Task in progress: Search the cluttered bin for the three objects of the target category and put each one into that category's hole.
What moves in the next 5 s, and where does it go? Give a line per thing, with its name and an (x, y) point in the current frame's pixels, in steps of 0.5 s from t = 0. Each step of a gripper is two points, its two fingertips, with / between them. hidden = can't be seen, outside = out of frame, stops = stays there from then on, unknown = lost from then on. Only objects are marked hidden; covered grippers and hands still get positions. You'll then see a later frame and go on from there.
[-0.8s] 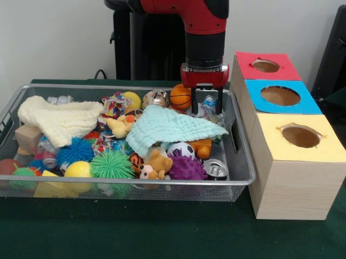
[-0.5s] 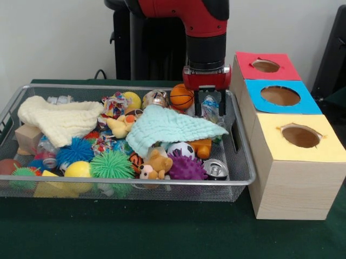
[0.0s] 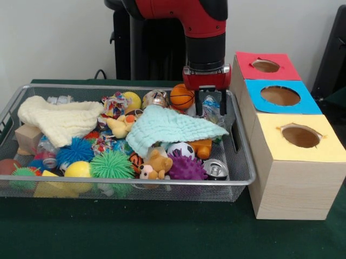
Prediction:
crushed clear plastic bottle: (213, 111) (215, 110) (215, 109) (215, 101) (213, 96) (222, 89) (235, 76) (251, 67) (270, 74) (288, 88) (283, 90)
gripper: (218, 114)/(201, 114) (217, 109)/(206, 110) (213, 108)/(209, 108) (212, 101)/(208, 102) (210, 92)/(206, 92) (213, 93)/(209, 93) (230, 75)/(225, 75) (245, 65)/(240, 65) (263, 67)/(258, 67) (285, 84)/(280, 84) (279, 88)/(275, 88)

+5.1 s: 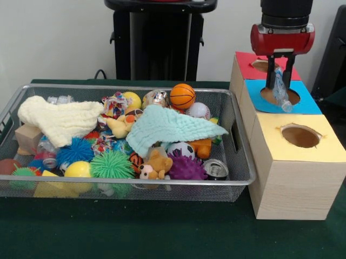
crushed clear plastic bottle: (281, 90) (280, 90) (277, 93) (275, 95) stops
gripper: (278, 87)/(273, 88) (276, 87)/(271, 87) (276, 86)/(271, 87) (271, 87)/(251, 88) (268, 87)/(249, 87) (268, 91)/(248, 91) (268, 91)/(249, 91) (269, 88)/(250, 88) (269, 75)/(250, 75) (267, 75)/(247, 75) (250, 83)/(231, 81)

